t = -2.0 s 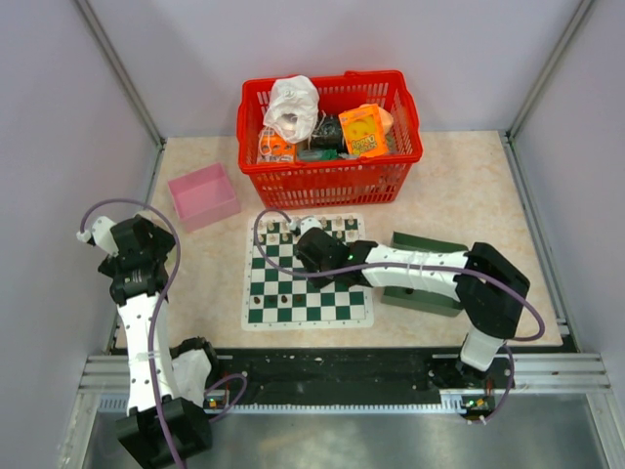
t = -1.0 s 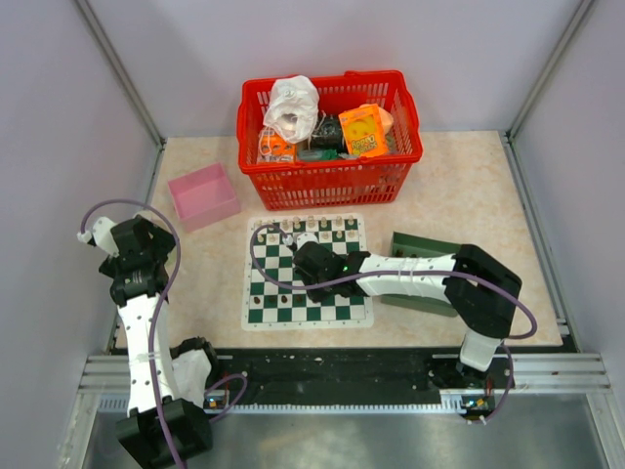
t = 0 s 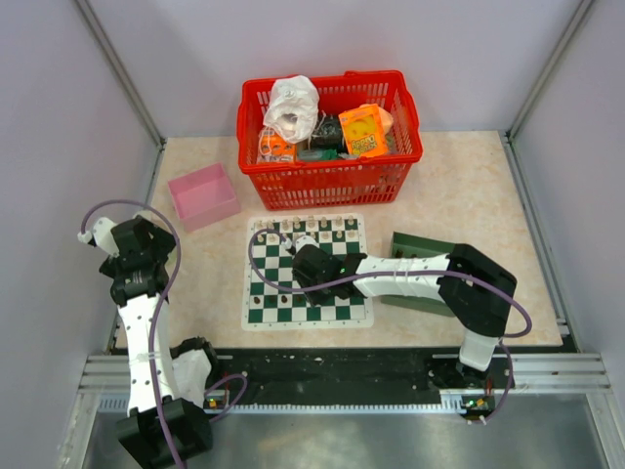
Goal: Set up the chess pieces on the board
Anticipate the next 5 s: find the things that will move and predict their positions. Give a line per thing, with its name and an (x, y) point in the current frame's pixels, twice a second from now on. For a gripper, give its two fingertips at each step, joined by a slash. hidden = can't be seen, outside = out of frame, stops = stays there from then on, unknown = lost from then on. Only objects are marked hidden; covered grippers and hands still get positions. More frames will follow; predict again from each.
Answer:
robot's right gripper: (308, 298)/(314, 294) (310, 283)/(319, 277) (316, 276)/(326, 271) (318, 278)/(325, 275) (319, 275)/(323, 273) (320, 271)/(322, 270) (323, 286)/(325, 284) (327, 292)/(329, 291) (326, 296)/(328, 295) (322, 297)/(328, 293) (326, 278)/(336, 274)

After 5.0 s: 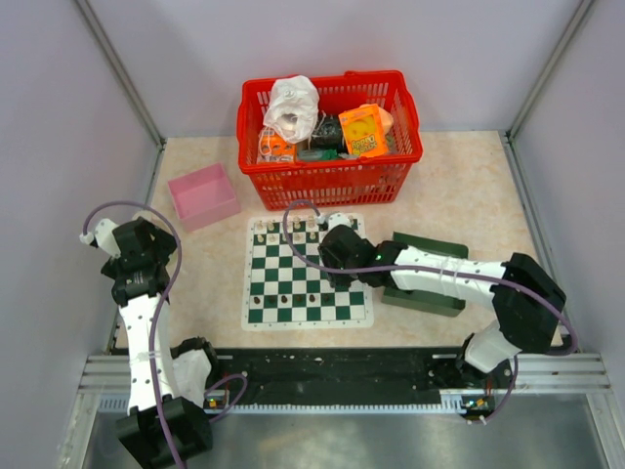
dark pawn: (348, 283) hidden hidden hidden hidden hidden hidden hidden hidden hidden (341, 297)
robot's right gripper: (328, 276)/(339, 271) (345, 282)/(355, 278) (347, 284)/(353, 282) (347, 283)/(353, 281) (347, 282)/(350, 281) (344, 278)/(347, 277) (341, 291)/(343, 290) (339, 295)/(341, 294) (337, 297)/(344, 294) (334, 283)/(347, 278) (339, 269)/(349, 265)

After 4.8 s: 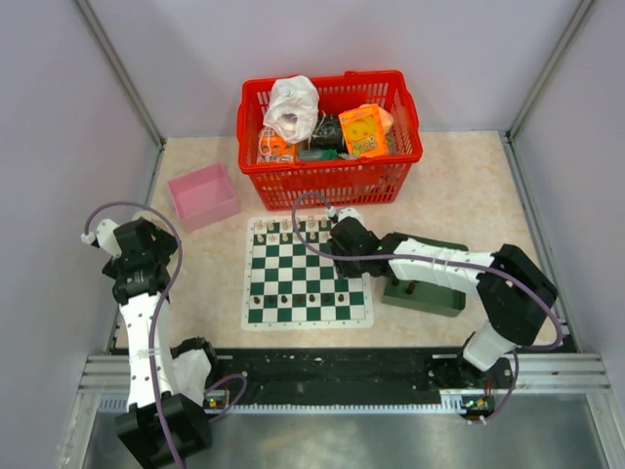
robot's right gripper: (338, 269)/(350, 264) (340, 268)/(348, 265) (339, 269)/(346, 266) (342, 270)/(345, 269) (348, 265)/(350, 264) (357, 295)/(359, 294) (354, 295)/(357, 294) (351, 295)/(360, 291) (386, 249)/(401, 248) (425, 247)/(436, 250) (415, 253)/(424, 254)

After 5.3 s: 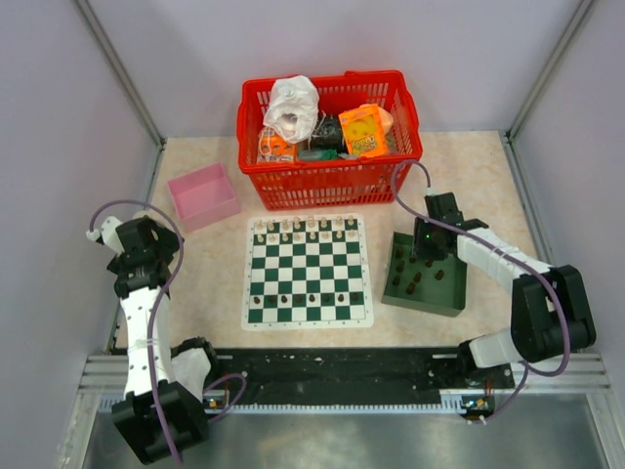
robot's left gripper: (150, 268)/(170, 239) (150, 269)/(171, 240) (150, 269)/(170, 240) (150, 269)/(170, 240) (150, 269)/(170, 240) (149, 269)/(169, 240) (144, 275)/(163, 245) (137, 280)/(155, 248) stops
robot's right gripper: (412, 255)/(421, 256) (410, 254)/(418, 255) (411, 255)/(417, 256) (412, 255)/(416, 256) (407, 245)/(410, 245) (339, 269)/(342, 267) (276, 299)/(278, 297) (255, 310)/(258, 307) (253, 314)/(255, 311) (250, 317)/(257, 311) (259, 306)/(269, 297)

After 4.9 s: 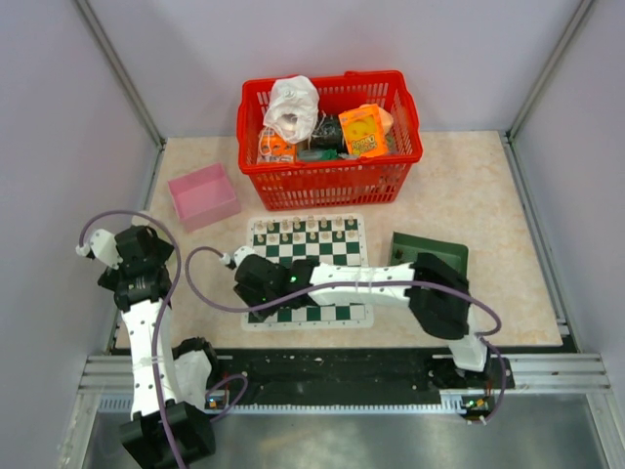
robot's left gripper: (137, 281)/(155, 249) (140, 278)/(159, 247) (146, 274)/(165, 244) stops
robot's right gripper: (255, 312)/(264, 303) (330, 255)/(344, 249) (409, 240)/(424, 241) (400, 248)/(414, 249) (398, 252)/(409, 252) (399, 252)/(408, 253) (398, 249)/(404, 249) (396, 250)/(404, 250) (400, 249)/(403, 248) (382, 231)/(384, 230) (298, 287)/(300, 286)

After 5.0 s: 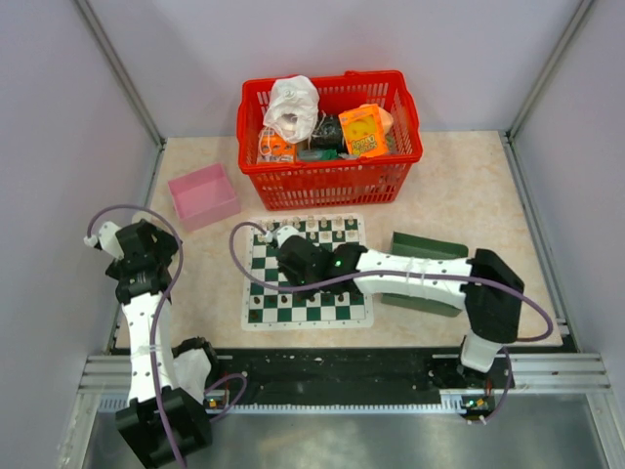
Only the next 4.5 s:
robot's right gripper: (295, 289)/(297, 287) (270, 305)/(271, 303) (269, 312)/(271, 310) (268, 313)/(271, 310) (267, 311)/(276, 302) (371, 231)/(388, 228) (427, 243)/(444, 247) (401, 249)/(417, 250) (417, 253)/(433, 254) (414, 265)/(428, 266)

